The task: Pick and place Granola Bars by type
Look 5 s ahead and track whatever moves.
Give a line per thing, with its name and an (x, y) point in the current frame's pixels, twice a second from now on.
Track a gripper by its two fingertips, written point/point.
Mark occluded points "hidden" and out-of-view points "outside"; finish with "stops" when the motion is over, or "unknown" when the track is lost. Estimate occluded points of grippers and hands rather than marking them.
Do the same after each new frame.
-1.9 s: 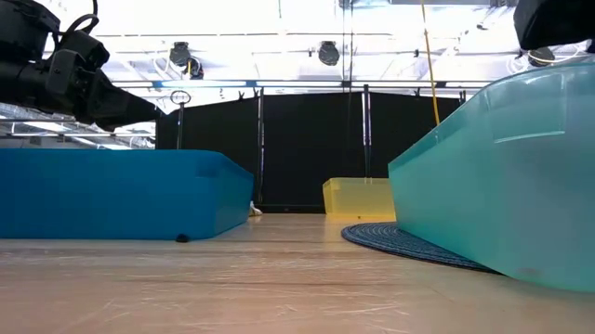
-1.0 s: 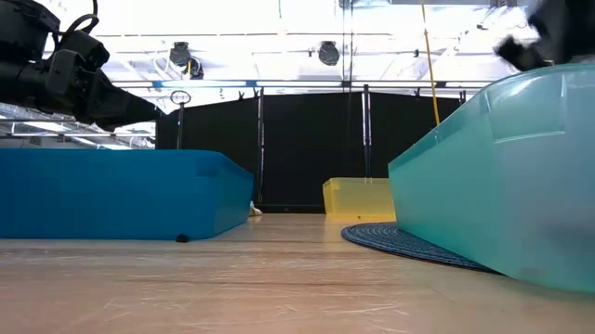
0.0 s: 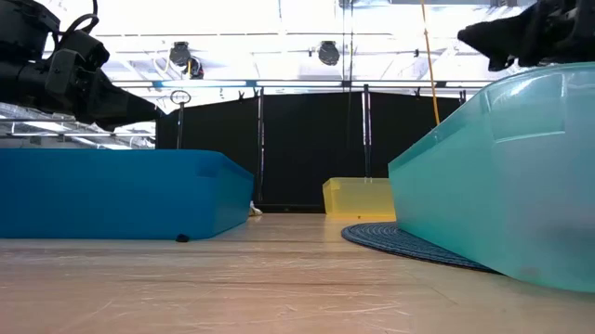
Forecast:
robot's left gripper: (160, 114)/(156, 108) (162, 106)/(158, 100) (161, 108)/(158, 97) (147, 86)/(137, 66) outside outside outside outside outside outside (109, 51)/(109, 51)
robot's right gripper: (467, 39)/(464, 42) (450, 79)/(448, 80) (446, 94)/(445, 95) stops

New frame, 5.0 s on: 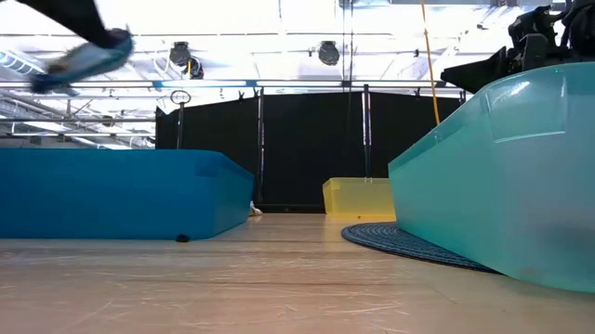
blue wrapped granola bar: (85, 61) (121, 63) (140, 67) (158, 76) (172, 104) (171, 103) (167, 92) hidden hidden hidden hidden
robot's left gripper: (109, 51)/(109, 51) (133, 53)/(133, 53) (140, 99)/(140, 99) (160, 52)/(160, 52) (175, 90)/(175, 90) (184, 77)/(184, 77) (181, 116)/(181, 116) (168, 186)/(168, 186) (159, 205)/(162, 204) (162, 200)/(167, 197) (73, 129)/(77, 109)

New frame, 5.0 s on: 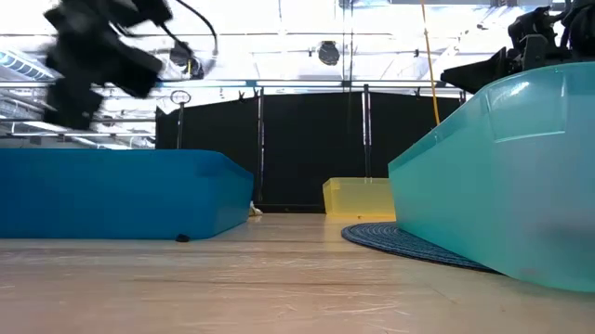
blue wrapped granola bar: hidden hidden hidden hidden hidden hidden hidden (96, 67) (170, 75) (215, 99) (216, 167)
robot's left gripper: (73, 129)/(77, 109) outside outside outside outside outside outside (132, 35)/(132, 34) (209, 14)/(210, 14) (226, 85)/(227, 85) (231, 167)/(232, 167)

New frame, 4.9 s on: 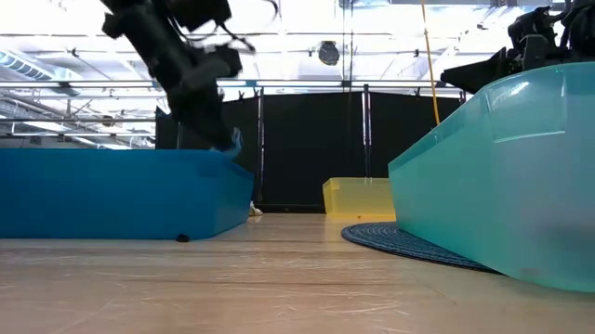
robot's left gripper: (232, 151)/(232, 151) (226, 192)/(228, 193) (224, 158)/(226, 149) (69, 26)/outside outside outside outside outside outside outside outside

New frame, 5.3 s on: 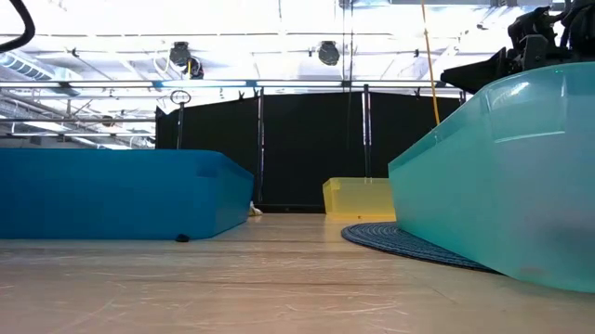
blue wrapped granola bar: hidden hidden hidden hidden hidden hidden hidden hidden hidden (131, 44) (178, 103)
robot's left gripper: outside outside outside outside outside outside outside outside outside (169, 20)/(170, 20) (191, 108)/(192, 108)

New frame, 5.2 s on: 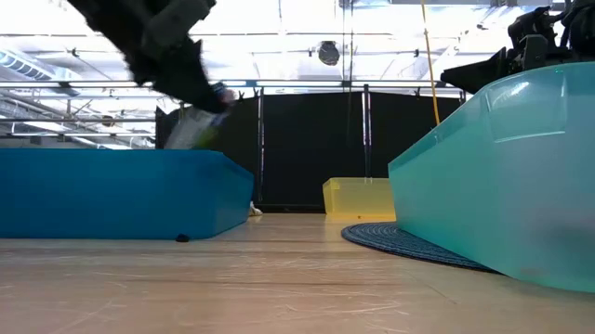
blue wrapped granola bar: (197, 127) (189, 142) (186, 181) hidden hidden hidden hidden hidden hidden hidden hidden
robot's left gripper: (224, 114)/(225, 113) (209, 134)/(210, 133) (200, 152)/(204, 147) (214, 128)/(217, 121) (171, 108)/(167, 98) (149, 94)/(140, 84) (132, 77)/(118, 66) (141, 89)/(130, 80) stops
robot's right gripper: (446, 98)/(445, 99) (446, 97)/(445, 98) (445, 100)/(444, 101) (445, 100)/(444, 101) (445, 100)/(444, 101) (445, 100)/(444, 101) (445, 100)/(444, 101) (445, 100)/(444, 101) (450, 71)/(448, 75) (448, 76)/(448, 81) (374, 37)/(376, 41)

